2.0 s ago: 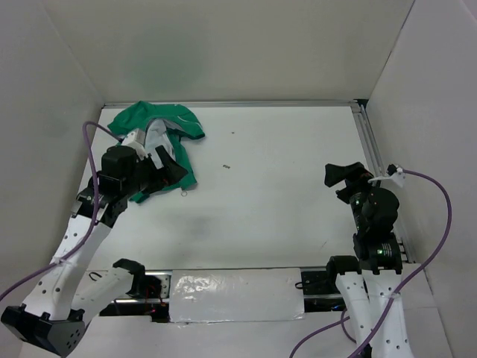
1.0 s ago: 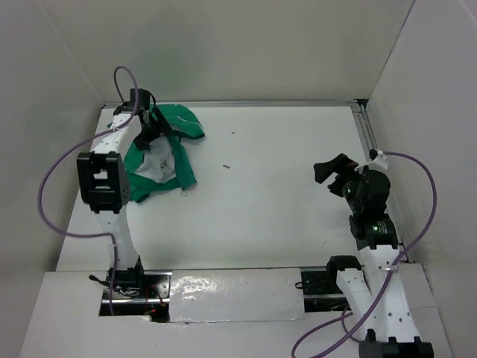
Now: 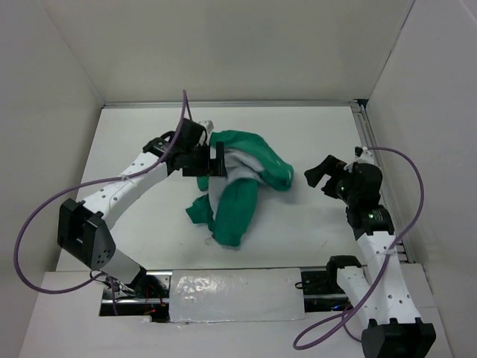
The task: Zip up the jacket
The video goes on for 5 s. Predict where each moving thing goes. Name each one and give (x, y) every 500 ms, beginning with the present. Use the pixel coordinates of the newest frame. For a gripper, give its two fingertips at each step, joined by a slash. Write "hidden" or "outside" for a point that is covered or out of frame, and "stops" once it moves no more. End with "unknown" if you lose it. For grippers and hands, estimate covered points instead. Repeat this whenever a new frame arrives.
green jacket with orange G: (238, 185) (246, 191) (246, 191) (248, 189) (244, 189) (241, 189) (240, 188) (253, 177) (258, 176) (265, 203) (264, 205)
robot's left gripper: (202, 174)/(225, 173) (178, 173)/(199, 165) (204, 177)/(218, 172) (215, 164)/(215, 164) (206, 137)/(206, 137) (196, 145)/(196, 145) (195, 145)/(195, 145) (179, 123)/(179, 123) (118, 138)/(118, 138) (179, 179)/(179, 179) (175, 214)/(195, 199)
robot's right gripper: (306, 172)/(326, 181) (289, 189)/(312, 197) (295, 198)/(319, 204) (297, 185)/(297, 185) (301, 158)/(325, 163) (288, 174)/(311, 176) (295, 179)/(295, 179) (331, 113)/(331, 113) (378, 101)/(379, 101) (289, 98)/(289, 98) (275, 134)/(299, 135)

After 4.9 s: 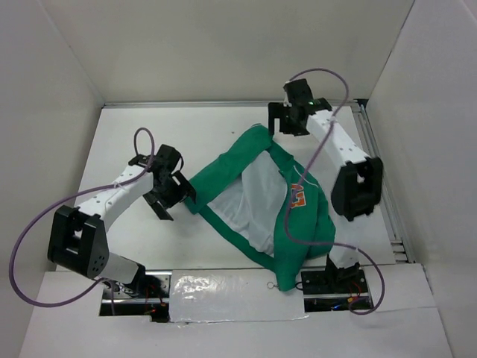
green jacket with orange G: (265, 205) (263, 205) (263, 204) (263, 197) (262, 194) (260, 190) (265, 170) stops
robot's left gripper: (173, 218)/(193, 203) (191, 182)/(212, 172) (189, 195)/(209, 187) (195, 209)/(216, 201) (199, 233)/(223, 227) (190, 216)/(212, 205) (197, 218)/(219, 210) (203, 222)/(225, 216) (205, 223)/(227, 218) stops
robot's right gripper: (270, 134)/(294, 134) (272, 179)/(295, 180) (285, 183)/(285, 183) (264, 140)/(268, 142) (258, 183)/(281, 189) (265, 215)/(287, 223) (275, 174)/(298, 180) (268, 208)/(292, 208) (268, 208)/(288, 209) (270, 207)/(280, 208) (270, 206)/(278, 207)

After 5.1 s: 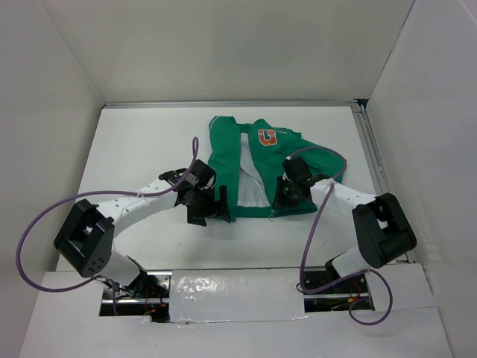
green jacket with orange G: (268, 169) (269, 169) (269, 169) (268, 169) (269, 170) (269, 175) (268, 181) stops
robot's left gripper: (207, 224)/(229, 220) (209, 216)/(232, 213) (210, 220)/(231, 218) (216, 219)/(225, 218) (222, 216)/(222, 216) (243, 188)/(243, 188) (251, 190)/(251, 190) (256, 193)/(256, 193) stops
robot's right gripper: (273, 206)/(276, 207) (275, 200)/(275, 200) (275, 200)/(275, 200) (276, 202)/(276, 202) (280, 197)/(280, 197) (266, 193)/(266, 193) (267, 194)/(267, 194) (269, 189)/(269, 189) stops

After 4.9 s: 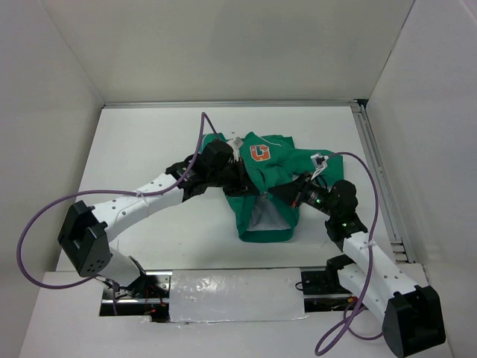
robot's left gripper: (258, 192)/(258, 192) (259, 192)/(259, 192) (259, 192)/(259, 192) (259, 192)/(259, 192) (260, 193)/(260, 193) (263, 195)/(263, 195) (266, 205)/(266, 205) (268, 207)/(268, 207) (263, 208)/(269, 208) (260, 209)/(266, 209) (264, 207)/(264, 207)

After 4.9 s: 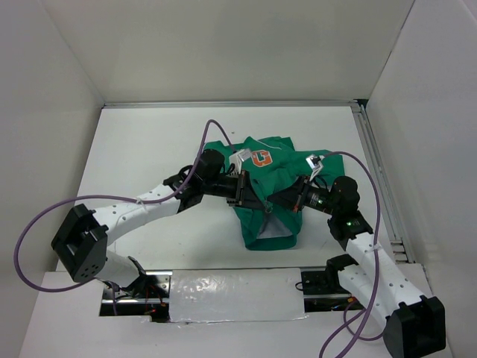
robot's left gripper: (264, 207)/(264, 207) (262, 210)/(263, 210) (261, 213)/(262, 213) (255, 203)/(256, 203) (257, 206)/(257, 205) (258, 204)/(258, 204) (257, 204)/(257, 204) (255, 205)/(256, 205) (256, 210)/(256, 210) (253, 216)/(254, 216) (238, 218)/(255, 221)
robot's right gripper: (268, 197)/(268, 197) (265, 195)/(265, 195) (264, 197)/(264, 197) (265, 209)/(273, 205) (256, 217)/(262, 214) (254, 206)/(258, 204) (258, 205)/(258, 205) (260, 205)/(260, 205) (255, 202)/(255, 202) (252, 199)/(252, 199) (253, 191)/(253, 191)

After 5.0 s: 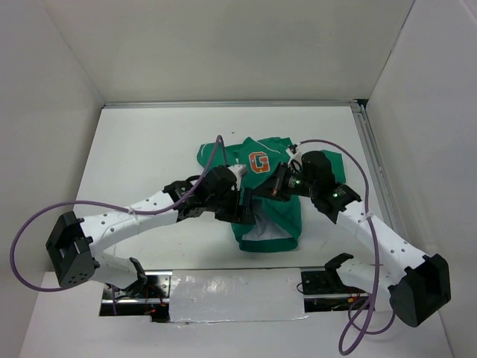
green jacket with orange G: (268, 189) (268, 189) (268, 189) (268, 189) (268, 189) (268, 189) (264, 192) (259, 200) (255, 211) stops
robot's left gripper: (238, 218)/(255, 221) (228, 198)/(253, 207) (238, 183)/(258, 197) (242, 182)/(257, 197) (244, 183)/(257, 199) (252, 188)/(252, 188) (249, 198)/(249, 198) (237, 228)/(237, 228) (213, 254)/(230, 268) (189, 183)/(209, 176) (196, 153)/(215, 151)
robot's right gripper: (253, 191)/(253, 191) (255, 188)/(255, 188) (256, 188)/(256, 188) (255, 187)/(255, 187) (256, 183)/(256, 183) (255, 180)/(255, 180) (255, 168)/(255, 168) (269, 81)/(269, 81) (261, 84)/(277, 91) (276, 126)/(298, 132) (271, 169)/(292, 170)

